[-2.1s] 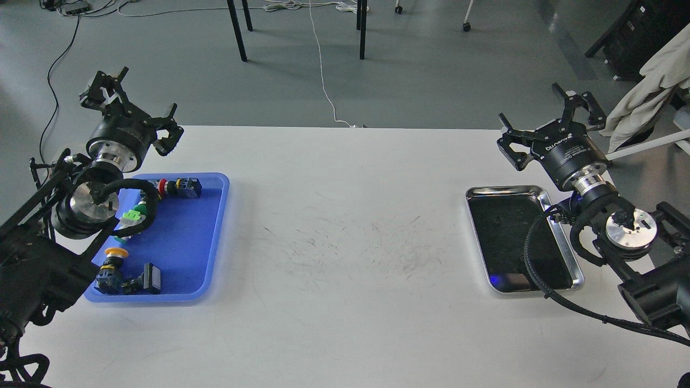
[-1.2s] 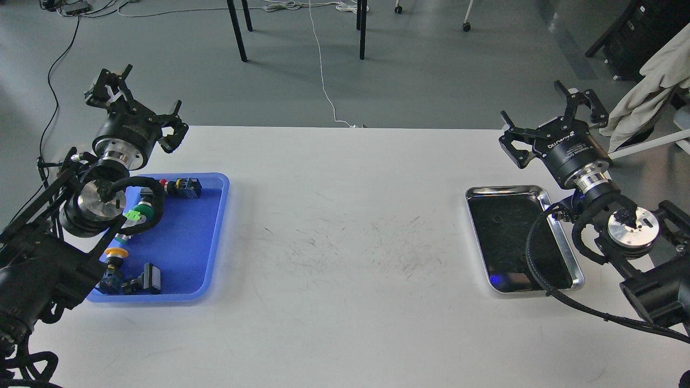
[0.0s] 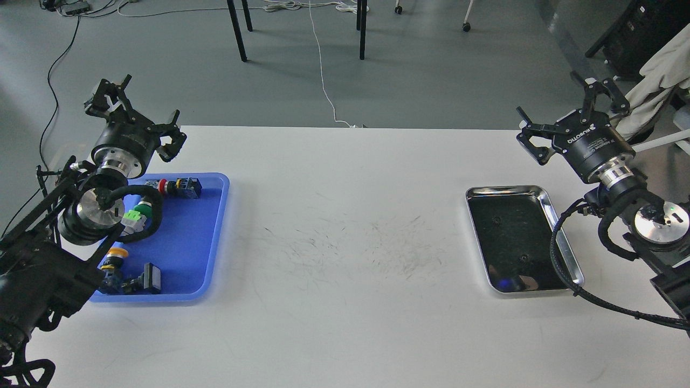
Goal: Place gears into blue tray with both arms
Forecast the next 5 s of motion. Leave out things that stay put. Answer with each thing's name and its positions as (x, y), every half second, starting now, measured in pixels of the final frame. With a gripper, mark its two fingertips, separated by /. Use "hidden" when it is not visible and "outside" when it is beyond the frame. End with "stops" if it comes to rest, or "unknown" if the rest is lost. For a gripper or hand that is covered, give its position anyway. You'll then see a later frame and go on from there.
robot's left gripper: (127, 81)/(172, 112) (130, 73)/(176, 104) (122, 64)/(170, 96) (109, 65)/(158, 96) (114, 71)/(162, 101) stops
robot's right gripper: (572, 73)/(523, 106) (577, 42)/(534, 89) (554, 5)/(529, 64) (489, 147)/(526, 168) (481, 223)/(524, 214) (499, 228)/(541, 220) (481, 221)/(520, 213) (477, 225)/(512, 218) (486, 219)/(521, 213) (476, 217)/(509, 213) (488, 219)/(514, 217)

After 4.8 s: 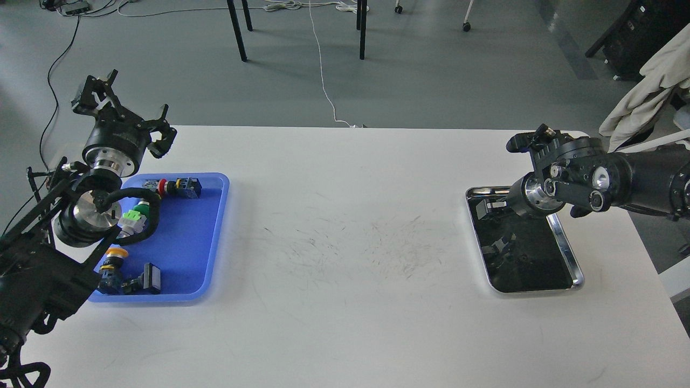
small black gear: (497, 220) (492, 219) (470, 192) (384, 171) (309, 219) (316, 245) (321, 245) (326, 245) stops
robot's left gripper: (113, 76)/(161, 106) (112, 75)/(160, 105) (112, 75)/(159, 105) (104, 77)/(152, 107) (99, 79)/(147, 109) (96, 76)/(145, 106) (99, 77)/(147, 107) (96, 88)/(143, 117) (104, 67)/(151, 99) (125, 55)/(155, 98) (214, 64)/(195, 85)
robot's right gripper: (486, 216)/(516, 214) (499, 222)/(504, 222) (499, 206)/(499, 206) (367, 167)/(369, 167) (312, 216)/(314, 217) (315, 248)/(317, 249) (313, 245)/(337, 255) (319, 165)/(346, 190) (404, 49)/(392, 98) (581, 72)/(529, 105) (589, 88)/(537, 119)

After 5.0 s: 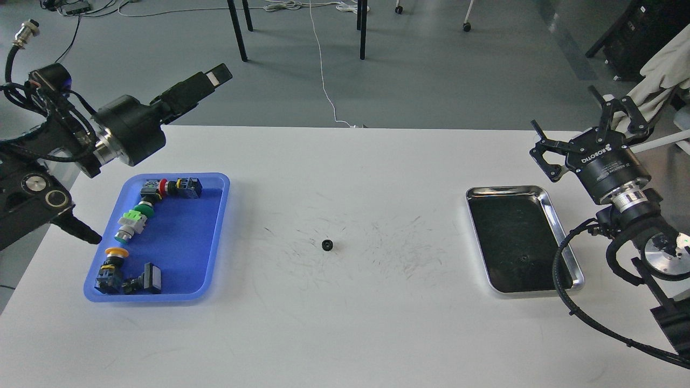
small black gear: (327, 245) (327, 245) (327, 245) (327, 245) (327, 245) (327, 245) (313, 227) (188, 196) (180, 213) (175, 224) (175, 225)
robot's left gripper: (219, 66)/(199, 86) (317, 168)/(288, 156) (299, 214)/(268, 193) (331, 251)/(302, 225) (346, 255)/(320, 234) (334, 247)/(330, 244) (325, 233)/(322, 231) (197, 189)/(195, 187) (186, 210)/(183, 208) (187, 224)/(167, 218) (192, 193)/(153, 187)
robot's right gripper: (589, 88)/(537, 119) (582, 106)/(531, 136) (589, 118)/(539, 147) (590, 125)/(541, 152) (592, 126)/(543, 153) (593, 125)/(544, 152) (590, 125)/(541, 152) (590, 118)/(541, 146) stops

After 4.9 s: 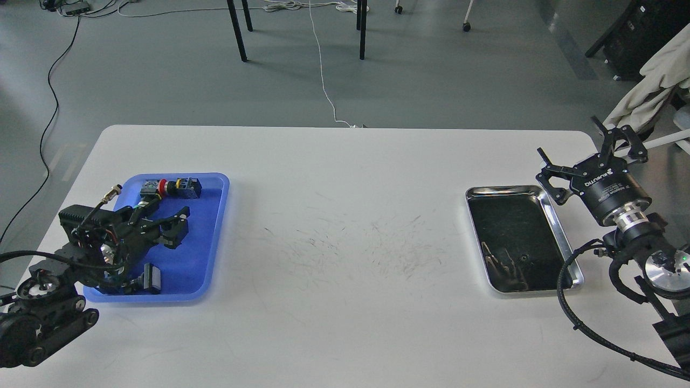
robot's left gripper: (191, 207)/(153, 199) (162, 88)/(151, 122) (180, 68)/(198, 112) (200, 76)/(223, 117) (207, 84)/(228, 125) (208, 90)/(227, 130) stops
robot's right gripper: (592, 118)/(543, 147) (591, 103)/(540, 134) (601, 53)/(567, 111) (528, 145)/(552, 179) (548, 242)/(593, 243) (536, 250)/(578, 251) (520, 258)/(557, 258) (516, 258)/(551, 257) (510, 261)/(535, 260) (523, 259)/(524, 259) (507, 216)/(508, 216)

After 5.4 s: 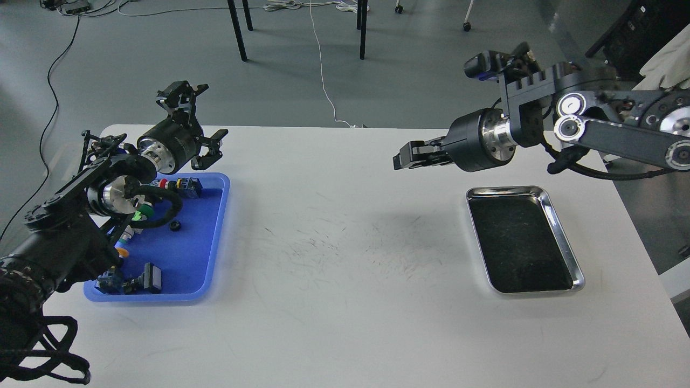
small black gear: hidden hidden hidden hidden (318, 253) (318, 253) (318, 253) (318, 253) (318, 253) (318, 253) (306, 233)
robot's left gripper: (203, 89)/(223, 129) (198, 86)/(218, 126) (198, 85)/(219, 125) (194, 83)/(216, 124) (193, 83)/(214, 124) (193, 57)/(205, 102) (273, 150)/(246, 165) (349, 244)/(316, 217) (343, 264)/(318, 240) (336, 262)/(318, 245) (326, 255)/(322, 252)
robot's right gripper: (393, 163)/(394, 163) (315, 186)/(316, 186) (323, 234)/(324, 234) (313, 251)/(338, 251) (301, 214)/(337, 223) (378, 78)/(378, 124) (599, 95)/(554, 132) (609, 128)/(564, 160) (608, 132)/(564, 164) stops

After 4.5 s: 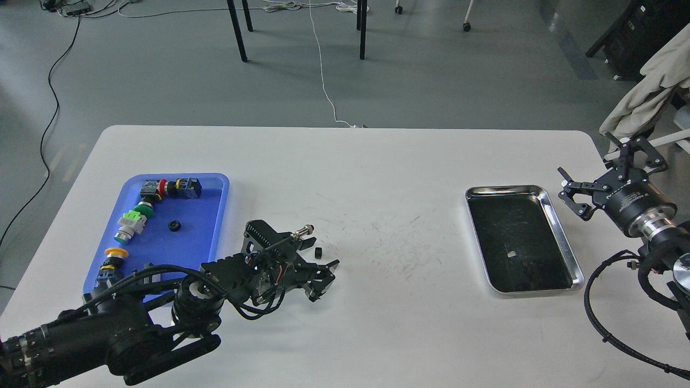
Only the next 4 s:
small black gear: (318, 253) (305, 231) (287, 205) (226, 213) (185, 236) (183, 242) stops
robot's left gripper: (335, 261)/(318, 245) (325, 255)/(322, 252) (292, 207)/(289, 205) (194, 205)/(190, 206) (187, 232)/(180, 235) (186, 228)/(154, 244) (168, 178)/(139, 199) (173, 54)/(181, 99) (176, 82)/(203, 120)
robot's right gripper: (607, 134)/(563, 166) (606, 135)/(563, 167) (606, 133)/(562, 165) (598, 131)/(555, 164) (598, 131)/(555, 165) (598, 130)/(555, 164) (599, 129)/(555, 162) (598, 80)/(550, 117) (561, 87)/(517, 122)

